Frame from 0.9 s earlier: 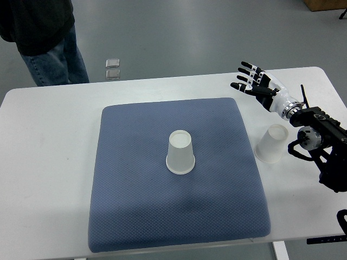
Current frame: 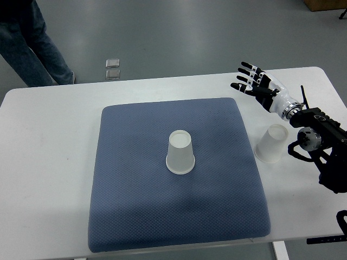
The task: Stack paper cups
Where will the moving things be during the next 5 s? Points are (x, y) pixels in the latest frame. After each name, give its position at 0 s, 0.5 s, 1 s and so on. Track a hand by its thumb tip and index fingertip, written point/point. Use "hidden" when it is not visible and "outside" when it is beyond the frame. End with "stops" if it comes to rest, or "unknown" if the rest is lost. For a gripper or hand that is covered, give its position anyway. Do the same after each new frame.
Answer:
white paper cup: (272, 144) (272, 144) (272, 144) (272, 144) (272, 144) (272, 144) (272, 144) (271, 143) (270, 143) (263, 127) (252, 102)
black and white robot hand: (232, 84)/(242, 63) (233, 83)/(244, 61) (237, 82)/(247, 59) (250, 98)/(249, 70) (268, 122)/(251, 88) (277, 137)/(254, 101) (282, 146)/(258, 113) (281, 145)/(260, 119) (281, 144)/(262, 125) (273, 128)/(257, 110) (263, 104)/(247, 84)

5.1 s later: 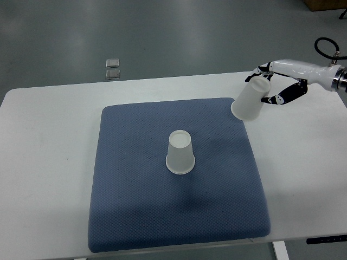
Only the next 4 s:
white paper cup: (251, 99) (211, 106) (191, 115) (185, 122) (178, 129) (177, 131) (180, 150) stops
black and white robot hand: (261, 100)/(246, 81) (224, 106)/(203, 87) (205, 114)/(182, 96) (198, 121)/(174, 104) (191, 127)/(167, 112) (190, 130)/(164, 114) (198, 131)/(161, 101) (214, 106)/(205, 76) (224, 92)/(233, 60)

